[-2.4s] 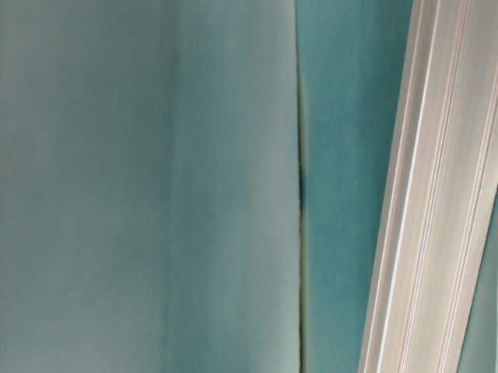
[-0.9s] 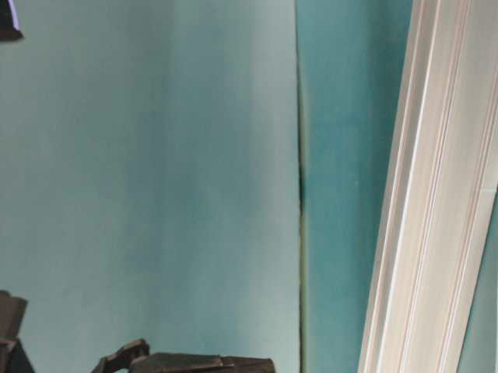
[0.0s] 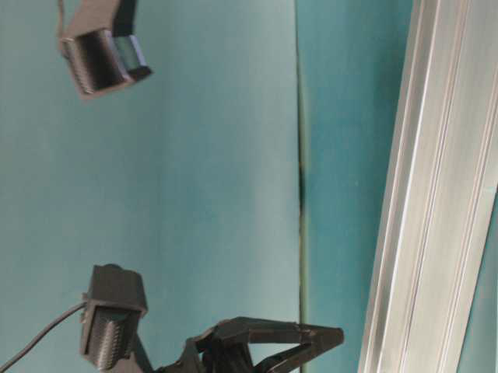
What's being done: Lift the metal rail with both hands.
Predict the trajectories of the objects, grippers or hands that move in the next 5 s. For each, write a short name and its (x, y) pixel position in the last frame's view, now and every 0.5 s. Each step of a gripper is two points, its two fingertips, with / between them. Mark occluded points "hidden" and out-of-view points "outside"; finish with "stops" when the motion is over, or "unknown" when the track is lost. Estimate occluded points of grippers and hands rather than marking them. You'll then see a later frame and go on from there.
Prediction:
silver metal rail: (440, 186) (440, 186) (440, 186) (439, 187) (434, 190) (317, 193) (174, 189) (61, 178) (11, 171) (26, 171) (41, 171)
left gripper: (342, 336)/(342, 340) (382, 337)/(424, 371) (397, 336)/(439, 371) (398, 354)/(436, 371) (390, 358)/(421, 371) (284, 363)/(303, 371) (160, 364)/(170, 371) outside outside outside outside

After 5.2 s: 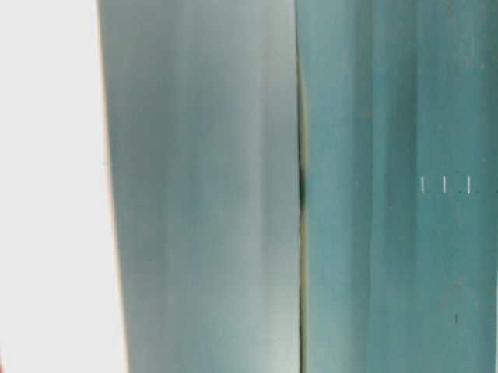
silver metal rail: (45, 171) (191, 181) (338, 192) (409, 194) (426, 193) (433, 190) (441, 186) stops
left gripper: outside outside outside outside outside outside outside outside (401, 369)/(429, 371) (362, 363)/(372, 370) (229, 354)/(231, 361)
right gripper: outside outside outside outside outside outside outside outside outside (356, 3)/(360, 1) (222, 13)/(227, 5)

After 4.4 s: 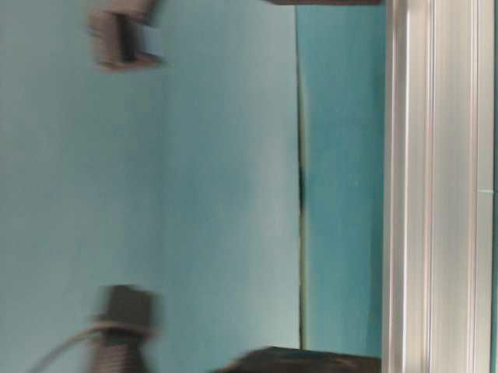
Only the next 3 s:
left gripper: (385, 365)/(397, 371) (242, 354)/(244, 361) (148, 359)/(152, 366) (47, 370)/(53, 371) outside outside outside
right gripper: (380, 2)/(383, 0) (236, 13)/(242, 5) (167, 11)/(173, 4) outside outside outside outside

